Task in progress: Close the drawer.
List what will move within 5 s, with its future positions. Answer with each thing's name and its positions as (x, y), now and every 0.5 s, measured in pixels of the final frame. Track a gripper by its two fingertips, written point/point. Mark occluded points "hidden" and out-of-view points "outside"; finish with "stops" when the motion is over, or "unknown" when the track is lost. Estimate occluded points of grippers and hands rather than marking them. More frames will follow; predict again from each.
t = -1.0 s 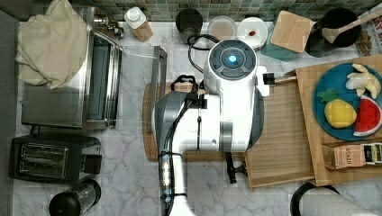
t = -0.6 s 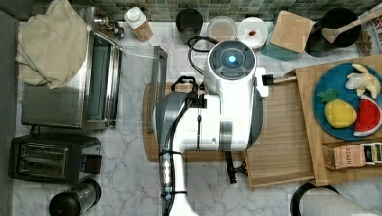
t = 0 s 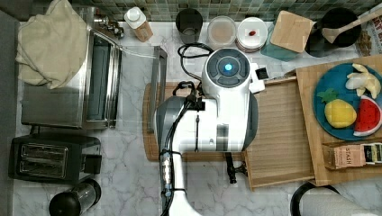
wooden drawer with black handle: (273, 132) (273, 132) (273, 132) (273, 132) (273, 132) (284, 130) (303, 126) (331, 122) (337, 121) stops
gripper: (221, 102)/(216, 99) (206, 98)/(201, 96) (195, 113)/(190, 113) (201, 127)/(196, 127) (213, 128)/(209, 129) (229, 131)/(224, 131) (250, 125)/(246, 126) (286, 120)/(282, 121) stops

